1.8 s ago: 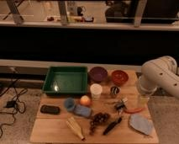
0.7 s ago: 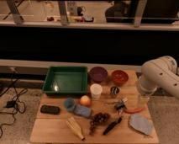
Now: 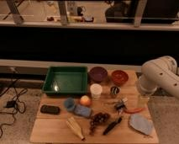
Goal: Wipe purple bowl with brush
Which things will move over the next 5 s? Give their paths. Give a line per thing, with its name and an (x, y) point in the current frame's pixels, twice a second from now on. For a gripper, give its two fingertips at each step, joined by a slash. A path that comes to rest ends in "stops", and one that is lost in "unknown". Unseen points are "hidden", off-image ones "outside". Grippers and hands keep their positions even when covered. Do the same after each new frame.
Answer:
robot's right gripper: (139, 104)/(133, 84) (139, 104)/(133, 84) (138, 104)/(133, 84) (138, 106)/(129, 85) (137, 109)/(125, 89) (135, 116)/(122, 96) (134, 125)/(118, 105) (131, 128)/(114, 109) (129, 131)/(112, 112) (129, 132)/(111, 114) (129, 132)/(112, 114)

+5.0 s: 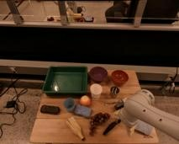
robot's right gripper: (129, 132)/(112, 114) (128, 139)/(110, 120) (119, 141)/(102, 123) (120, 137)/(103, 120) (122, 134)/(105, 118) (124, 138)/(107, 122) stops

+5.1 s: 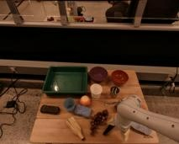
black-handled dish brush: (116, 119) (116, 119) (116, 119) (116, 119) (116, 119) (116, 119) (116, 120) (119, 124) stops
robot's right gripper: (124, 139)/(107, 122) (124, 139)/(107, 122) (124, 139)/(107, 122) (124, 139)/(107, 122) (124, 139)/(107, 122) (124, 139)/(107, 122) (123, 138)/(107, 123) (118, 134)/(112, 128) (115, 131)/(114, 130) stops

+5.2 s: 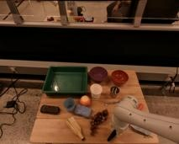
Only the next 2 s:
black-handled dish brush: (118, 124) (116, 124) (114, 125) (112, 126) (111, 126)
robot's right gripper: (114, 131)/(113, 130) (111, 131)/(110, 130) (109, 131)/(108, 130) (107, 132)/(106, 131) (105, 133)/(104, 132)

